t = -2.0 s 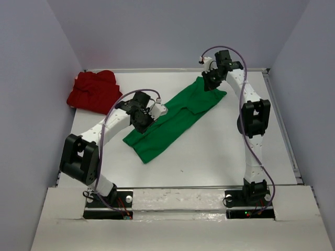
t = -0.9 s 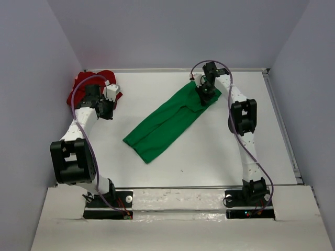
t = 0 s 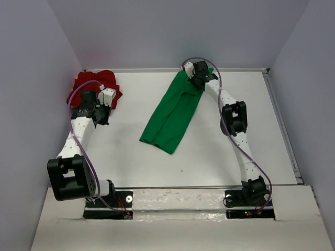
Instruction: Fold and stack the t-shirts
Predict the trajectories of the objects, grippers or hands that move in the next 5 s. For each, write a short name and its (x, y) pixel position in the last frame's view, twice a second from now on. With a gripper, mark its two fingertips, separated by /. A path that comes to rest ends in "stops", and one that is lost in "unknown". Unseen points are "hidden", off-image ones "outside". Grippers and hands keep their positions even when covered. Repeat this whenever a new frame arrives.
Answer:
green t-shirt: (175, 110) (176, 109) (176, 109) (176, 109) (176, 109) (177, 111) (179, 114) (185, 115) (193, 116) (199, 117) (201, 118)
robot's left gripper: (107, 119)/(107, 119) (106, 115)/(106, 115) (103, 117)/(103, 117) (96, 120)/(96, 120) (96, 120)/(96, 120) (96, 120)/(96, 120) (99, 120)/(99, 120) (102, 121)/(102, 121) (104, 122)/(104, 122) stops
robot's right gripper: (200, 86)/(200, 86) (206, 73)/(206, 73) (187, 111)/(187, 111) (171, 130)/(171, 130) (171, 136)/(171, 136) (174, 140)/(174, 140) (180, 144)/(180, 144) (188, 144)/(188, 144) (202, 144)/(202, 144) (216, 145)/(216, 145) (202, 120)/(203, 117)

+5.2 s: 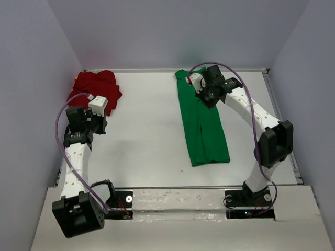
green t-shirt: (201, 118) (201, 118) (201, 118) (201, 117) (199, 116) (197, 113) stops
robot's left gripper: (107, 122)/(107, 122) (105, 121)/(105, 121) (104, 122)/(104, 122) (104, 122)/(104, 122) (104, 122)/(104, 122) (103, 124)/(103, 124) (104, 121)/(104, 121) (133, 118)/(133, 118) (162, 111)/(162, 111) (128, 107)/(132, 110) (113, 105)/(119, 108)
robot's right gripper: (207, 104)/(207, 104) (202, 92)/(202, 92) (199, 93)/(199, 93) (201, 103)/(201, 103) (196, 99)/(196, 99) (191, 97)/(191, 97) (201, 102)/(201, 102) (216, 94)/(216, 94) (212, 130)/(215, 127) (196, 153)/(198, 150) (197, 159)/(199, 156)

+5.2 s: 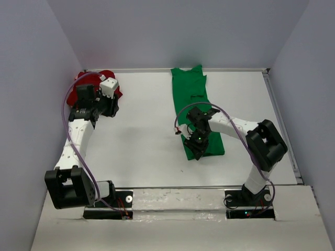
robot's right gripper: (196, 160)/(198, 156) (190, 155)/(191, 152) (191, 157)/(193, 153) (192, 156)/(192, 154) (193, 153)/(193, 153) (196, 151)/(196, 151) (197, 152)/(198, 149) (199, 149)/(199, 149) (204, 150)/(204, 150) (207, 153)/(207, 152) (209, 156)/(211, 151)

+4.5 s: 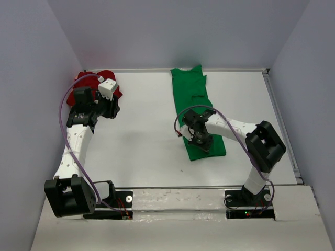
robot's left gripper: (113, 105)/(120, 108) (113, 105)/(120, 108) (114, 105)/(121, 108) (116, 108)/(123, 111) (116, 108)/(122, 111) (115, 108)/(122, 111) (115, 108)/(122, 111) (115, 108)/(122, 111) (120, 109)/(122, 110) (143, 108)/(143, 108) (176, 96)/(176, 96)
robot's right gripper: (207, 153)/(207, 152) (209, 156)/(211, 151) (216, 142)/(221, 133) (217, 117)/(217, 117) (203, 137)/(203, 137) (198, 149)/(198, 149) (198, 150)/(198, 150) (207, 136)/(207, 136) (215, 126)/(215, 126) (231, 119)/(231, 119) (248, 127)/(248, 127)

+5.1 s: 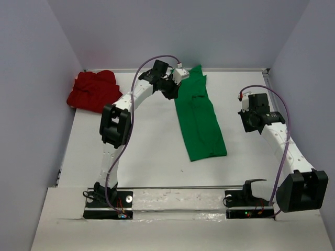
green t-shirt: (197, 114) (197, 114) (197, 114) (197, 114) (194, 114) (190, 114) (187, 113) stops
robot's left gripper: (178, 98)/(178, 98) (188, 113)/(188, 113) (184, 109)/(184, 109) (180, 107)/(180, 107) (180, 107)/(180, 107) (174, 105)/(174, 105) (169, 104)/(169, 104) (166, 104)/(169, 106) (153, 125)/(158, 129) (144, 134)/(155, 138) (151, 147)/(160, 147)
robot's right gripper: (249, 127)/(249, 127) (245, 128)/(245, 128) (243, 128)/(243, 128) (241, 125)/(241, 125) (240, 125)/(240, 125) (238, 124)/(238, 124) (236, 125)/(236, 125) (229, 124)/(233, 123) (219, 136)/(222, 135) (213, 140)/(216, 140) (211, 142)/(215, 143)

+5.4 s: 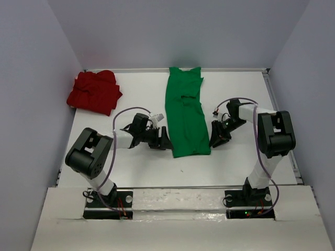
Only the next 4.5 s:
robot's left gripper: (166, 148)/(174, 147) (177, 161)/(181, 161) (173, 160)/(178, 161) (177, 157)/(181, 158) (179, 156)/(179, 156) (180, 156)/(180, 156) (177, 155)/(177, 155) (177, 155)/(177, 155) (177, 151)/(177, 151) (176, 145)/(176, 145)
robot's right gripper: (209, 146)/(212, 147) (208, 145)/(212, 146) (208, 145)/(211, 146) (207, 145)/(211, 146) (207, 145)/(210, 146) (207, 146)/(210, 147) (208, 150)/(212, 151) (206, 154)/(206, 154) (206, 149)/(206, 149) (207, 143)/(207, 143)

